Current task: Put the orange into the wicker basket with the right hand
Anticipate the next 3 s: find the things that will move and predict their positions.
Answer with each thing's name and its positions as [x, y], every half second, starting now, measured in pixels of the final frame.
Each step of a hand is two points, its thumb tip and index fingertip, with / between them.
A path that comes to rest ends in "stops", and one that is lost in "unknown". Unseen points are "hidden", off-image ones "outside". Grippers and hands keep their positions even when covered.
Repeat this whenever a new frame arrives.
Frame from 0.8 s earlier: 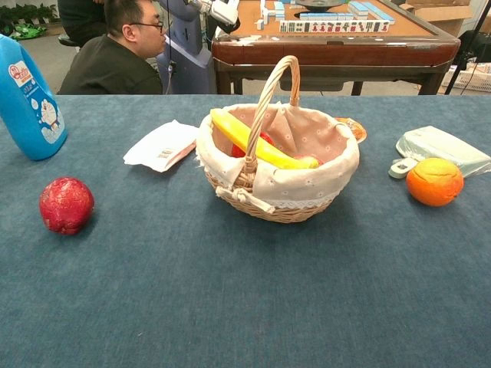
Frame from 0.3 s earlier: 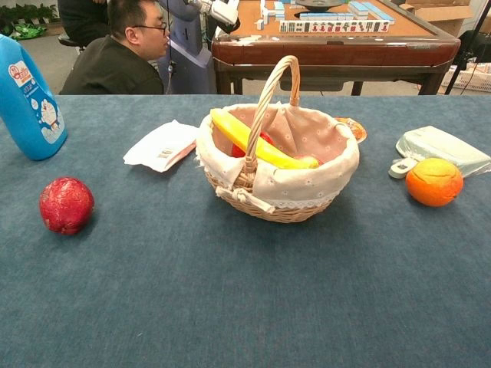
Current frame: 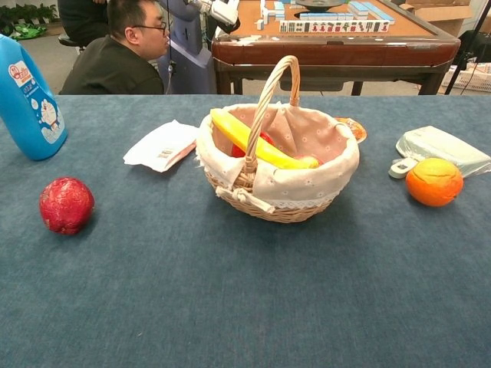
orange: [434, 182] [434, 182] [434, 182] [427, 179] [387, 112] [321, 129] [288, 132]
right robot hand: outside [489, 173]/[455, 107] [463, 200]/[421, 139] [448, 192]/[417, 156] [408, 128]/[379, 84] [361, 122]/[328, 53] [430, 134]/[392, 61]

